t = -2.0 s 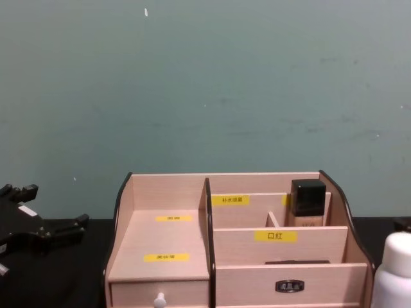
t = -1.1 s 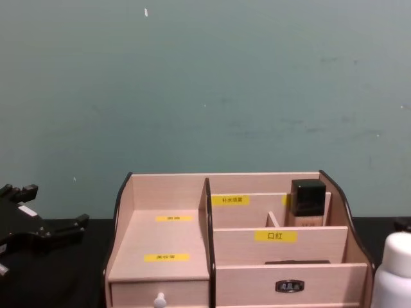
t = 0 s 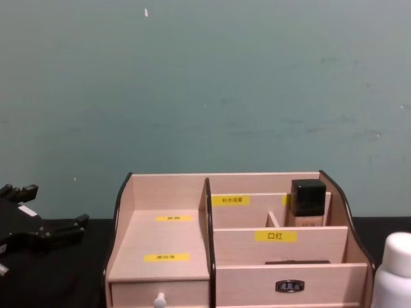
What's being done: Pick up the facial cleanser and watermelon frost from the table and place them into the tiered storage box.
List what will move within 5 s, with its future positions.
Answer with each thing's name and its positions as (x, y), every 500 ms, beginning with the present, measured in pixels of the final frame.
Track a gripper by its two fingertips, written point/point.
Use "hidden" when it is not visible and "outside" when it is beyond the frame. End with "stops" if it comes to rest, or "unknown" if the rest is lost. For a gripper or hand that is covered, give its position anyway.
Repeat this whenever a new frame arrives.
white spray bottle: (393, 277) (393, 277) (393, 277) (393, 277) (393, 277) (393, 277) (393, 277) (394, 277) (396, 276) (383, 255) (352, 201)
right gripper: outside outside outside (408, 287)/(410, 255) (396, 299)/(410, 269) (382, 307)/(410, 278) (363, 305)/(410, 273) (366, 304)/(408, 275) (371, 300)/(405, 278) (357, 271)/(392, 249) (324, 197)/(362, 176)

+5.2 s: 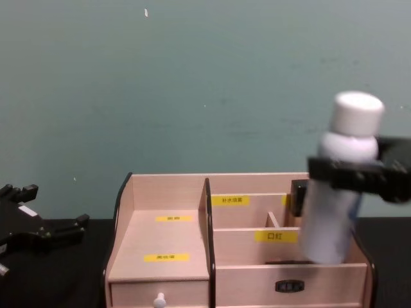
white spray bottle: (340, 180) (312, 171) (285, 163) (262, 158) (256, 166) (251, 176) (252, 192) (250, 205) (246, 206) stops
right gripper: (310, 168)/(350, 147) (285, 160)/(320, 141) (259, 152)/(289, 136) (238, 147)/(263, 133) (233, 154)/(258, 140) (228, 164)/(253, 149) (228, 181)/(254, 166) (227, 185)/(261, 167) (229, 173)/(268, 154) (239, 176)/(284, 152) (268, 255)/(321, 220)

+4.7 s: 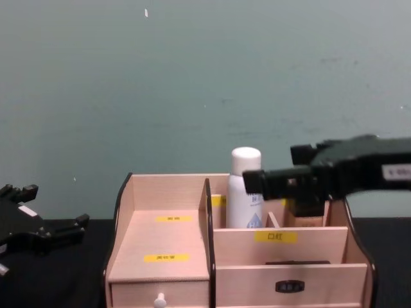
right gripper: (245, 182)/(293, 155) (283, 304)/(339, 264) (344, 307)/(399, 277) outside (283, 307)/(319, 307) (270, 307)/(309, 307) (258, 307)/(298, 307) (259, 307)/(297, 307) (263, 307)/(292, 307) (265, 307)/(290, 307) (255, 307)/(282, 302)

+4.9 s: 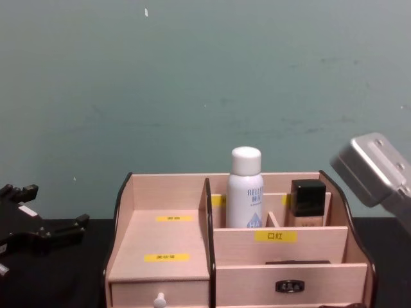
clear jar with blue lid: hidden (247, 302) (188, 243) (182, 228) (176, 217) (173, 221) (171, 224) (170, 226) stops
right gripper: (265, 307)/(290, 307) (218, 307)/(250, 277) (159, 232)/(193, 210) (154, 218)/(187, 198) (150, 206)/(183, 188) (146, 209)/(190, 187) (186, 172)/(236, 150) (225, 136)/(282, 112) (302, 119)/(365, 97) (372, 167)/(407, 146) (375, 205)/(410, 183)

